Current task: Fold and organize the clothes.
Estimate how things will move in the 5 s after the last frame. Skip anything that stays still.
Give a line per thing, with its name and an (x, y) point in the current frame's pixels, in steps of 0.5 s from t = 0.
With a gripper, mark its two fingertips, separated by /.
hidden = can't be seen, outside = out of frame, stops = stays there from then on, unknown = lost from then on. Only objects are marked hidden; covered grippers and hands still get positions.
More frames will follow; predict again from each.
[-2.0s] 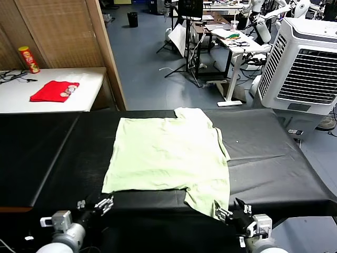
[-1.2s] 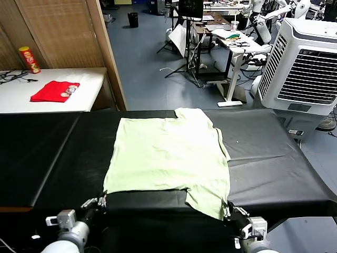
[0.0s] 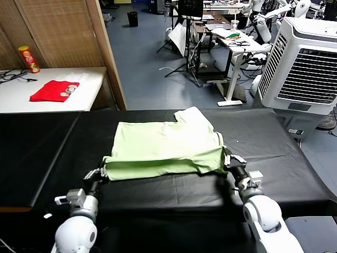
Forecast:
light green shirt: (168, 146) (167, 146) (167, 146) (166, 149) (164, 156) (161, 163) (161, 164) (161, 164) (160, 164) (159, 164) (157, 162)
robot's left gripper: (105, 162)/(107, 162) (101, 162)/(109, 161) (101, 175)/(120, 173) (109, 177)/(111, 177) (99, 188)/(100, 188) (88, 190)/(109, 192) (102, 142)/(121, 143) (110, 134)/(126, 133) (110, 136)/(121, 135) (114, 134)/(115, 134) (106, 132)/(107, 131)
robot's right gripper: (220, 144)/(218, 145) (229, 151)/(212, 155) (227, 167)/(212, 170) (224, 175)/(223, 175) (226, 192)/(221, 193) (238, 158)/(217, 162) (225, 115)/(207, 117) (209, 119)/(194, 121) (202, 125)/(190, 127) (196, 122)/(195, 122) (211, 124)/(210, 125)

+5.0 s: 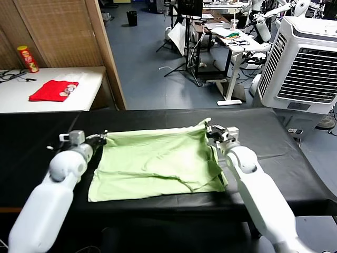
light green shirt: (157, 162) (157, 171) (156, 175) (156, 176) (156, 177) (153, 176) (150, 175) (150, 174) (151, 175) (134, 175) (120, 175)
robot's left gripper: (106, 132)/(107, 131) (95, 149)/(97, 149) (93, 174)/(95, 174) (87, 175)/(102, 176) (90, 162)/(108, 160) (95, 164)/(101, 163) (91, 156)/(95, 155) (80, 164)/(99, 161) (89, 180)/(100, 178) (81, 175)/(84, 174) (65, 165)/(67, 165)
robot's right gripper: (211, 124)/(210, 125) (213, 146)/(211, 147) (213, 163)/(212, 164) (221, 156)/(203, 162) (215, 143)/(198, 147) (206, 149)/(203, 150) (209, 150)/(200, 152) (217, 152)/(198, 155) (214, 150)/(195, 154) (215, 149)/(195, 153) (216, 154)/(196, 157)

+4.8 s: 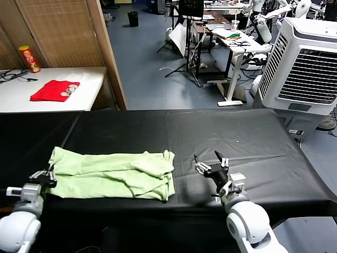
light green shirt: (112, 174) (132, 175) (141, 175) (142, 176) (143, 176) (142, 176) (137, 174) (124, 171) (110, 168) (91, 161) (95, 162)
robot's left gripper: (52, 166)/(55, 166) (112, 170)/(114, 170) (154, 166)/(156, 166) (156, 164)/(172, 163) (113, 158)/(133, 158) (103, 164)/(121, 160) (106, 173)/(117, 165) (112, 171)/(113, 170) (79, 158)/(81, 157) (56, 139)/(59, 140) (126, 156)/(128, 157)
robot's right gripper: (214, 153)/(194, 156) (220, 157)/(199, 160) (220, 160)/(199, 163) (208, 158)/(188, 162) (181, 161)/(163, 169) (185, 158)/(166, 166) (190, 153)/(170, 161) (194, 152)/(173, 159) (201, 153)/(180, 159) (203, 155)/(182, 161) (210, 163)/(189, 170)

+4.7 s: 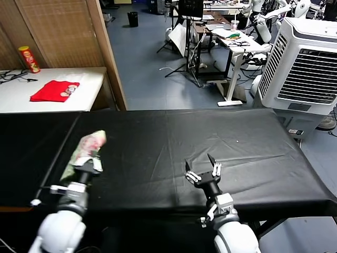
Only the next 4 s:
light green shirt: (84, 158) (102, 164) (120, 170) (124, 168) (130, 166) (141, 164) (147, 162) stops
robot's left gripper: (86, 147)/(89, 148) (139, 158)/(148, 160) (127, 151)/(148, 157) (110, 155)/(132, 158) (95, 161)/(118, 163) (89, 171)/(112, 172) (84, 188)/(107, 188) (83, 211)/(107, 210) unknown
robot's right gripper: (206, 156)/(184, 163) (207, 167)/(187, 174) (180, 171)/(162, 175) (155, 172)/(144, 174) (165, 158)/(164, 159) (201, 152)/(183, 162) (222, 180)/(201, 186) (235, 212)/(211, 214) unknown

